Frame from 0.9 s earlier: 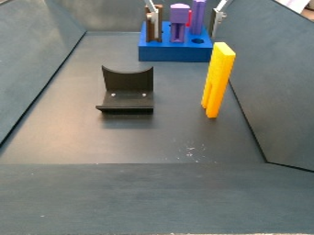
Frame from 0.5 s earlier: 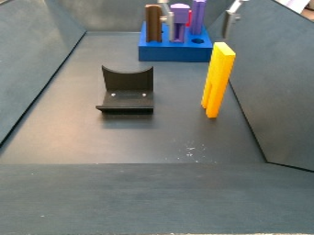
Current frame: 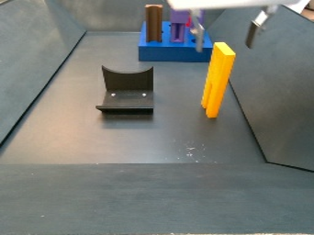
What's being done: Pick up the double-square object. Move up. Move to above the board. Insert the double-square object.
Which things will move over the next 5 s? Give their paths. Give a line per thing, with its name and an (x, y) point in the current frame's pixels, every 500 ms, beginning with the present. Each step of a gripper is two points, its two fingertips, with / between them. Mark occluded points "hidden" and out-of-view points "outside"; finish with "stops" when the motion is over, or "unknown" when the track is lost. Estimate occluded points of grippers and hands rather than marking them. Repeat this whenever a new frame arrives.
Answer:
yellow double-square peg: (218, 79) (218, 79) (221, 77) (221, 76) (222, 72) (225, 51) (218, 25) (210, 8) (195, 2) hidden hidden
gripper: (202, 49)/(245, 46) (204, 68)/(245, 65) (213, 70)/(231, 68) (213, 66)/(231, 65) (213, 65)/(231, 64) (219, 42)/(238, 41) (209, 6)/(229, 3) outside outside outside outside

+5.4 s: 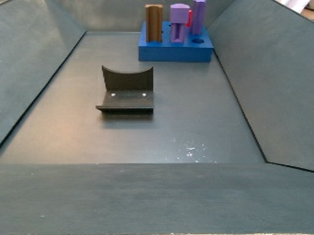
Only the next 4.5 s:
yellow double-square peg: hidden hidden hidden (163, 0) (161, 1) (158, 1) (155, 2) (152, 6) (155, 9) (156, 12)
gripper: outside outside outside outside outside outside outside outside outside (155, 2)/(155, 6)

